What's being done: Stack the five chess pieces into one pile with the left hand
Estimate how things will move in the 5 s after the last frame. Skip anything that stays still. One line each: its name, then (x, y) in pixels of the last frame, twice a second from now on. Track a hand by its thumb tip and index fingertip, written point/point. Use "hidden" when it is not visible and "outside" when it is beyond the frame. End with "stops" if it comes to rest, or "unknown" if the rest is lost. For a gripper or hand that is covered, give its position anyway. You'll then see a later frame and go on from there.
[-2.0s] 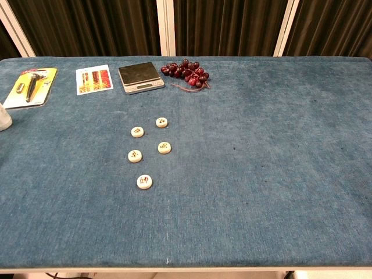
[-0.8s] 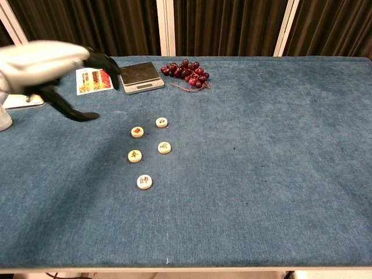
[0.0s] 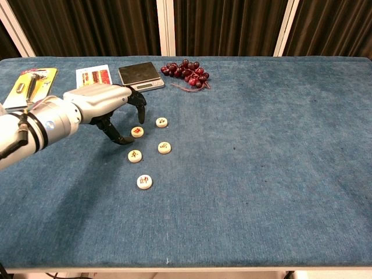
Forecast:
round chess piece with red character: (137, 132) (137, 132) (139, 126) (159, 116) (162, 116) stops
left robot hand: (133, 139)/(142, 122) (135, 139)/(142, 126) (138, 131)/(143, 120) (159, 122)/(162, 112) (161, 121)/(164, 112) (161, 122)/(164, 113) (161, 124)/(166, 114) (163, 118)/(169, 106) (140, 141)/(152, 119) (134, 160)/(146, 140) (131, 164)/(141, 148)

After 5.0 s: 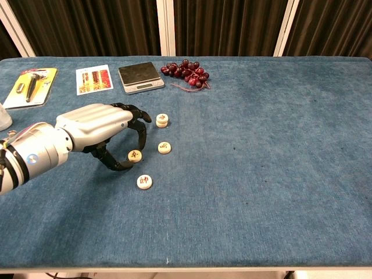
round chess piece with black character: (135, 156) (138, 148) (157, 106) (161, 111) (163, 114) (162, 116) (162, 116) (162, 116) (162, 116) hidden hidden
left robot hand: (131, 164)/(141, 148) (135, 155)/(141, 142) (155, 111)/(159, 100) (160, 116)/(162, 106) (161, 118)/(163, 109) (161, 120)/(165, 108) (165, 122)/(173, 103) (168, 144)/(181, 123) (163, 153)/(173, 135) (158, 155)/(167, 139) (162, 153)/(167, 141)

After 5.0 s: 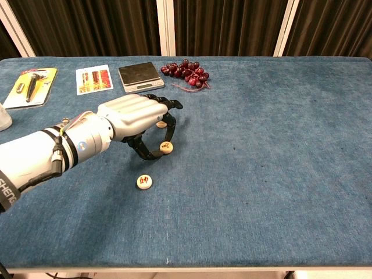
round chess piece with black character: (166, 148) (166, 116) (164, 106) (163, 109) stops
round chess piece with red character: (144, 182) (144, 182) (144, 182) (144, 182) (144, 182) (144, 182) (144, 182) (144, 182) (144, 182) (144, 182) (146, 169)
left robot hand: (162, 153)/(167, 141) (162, 121)/(166, 110) (162, 112)/(164, 101) (161, 114)/(162, 104) (160, 116)/(161, 106) (160, 113)/(162, 103) (143, 128)/(150, 112) (127, 168)/(137, 145) (135, 192)/(146, 170) (139, 192)/(149, 173) (143, 177)/(151, 163)

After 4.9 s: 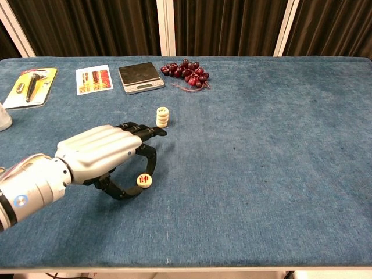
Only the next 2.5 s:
round chess piece with red character: (144, 181) (154, 124) (165, 102) (166, 104) (163, 107) (163, 108)
left robot hand: (141, 188)/(149, 174) (152, 131)/(158, 118) (164, 108)/(167, 97) (166, 109)/(167, 99) (163, 111)/(165, 102) (150, 100)/(157, 79)

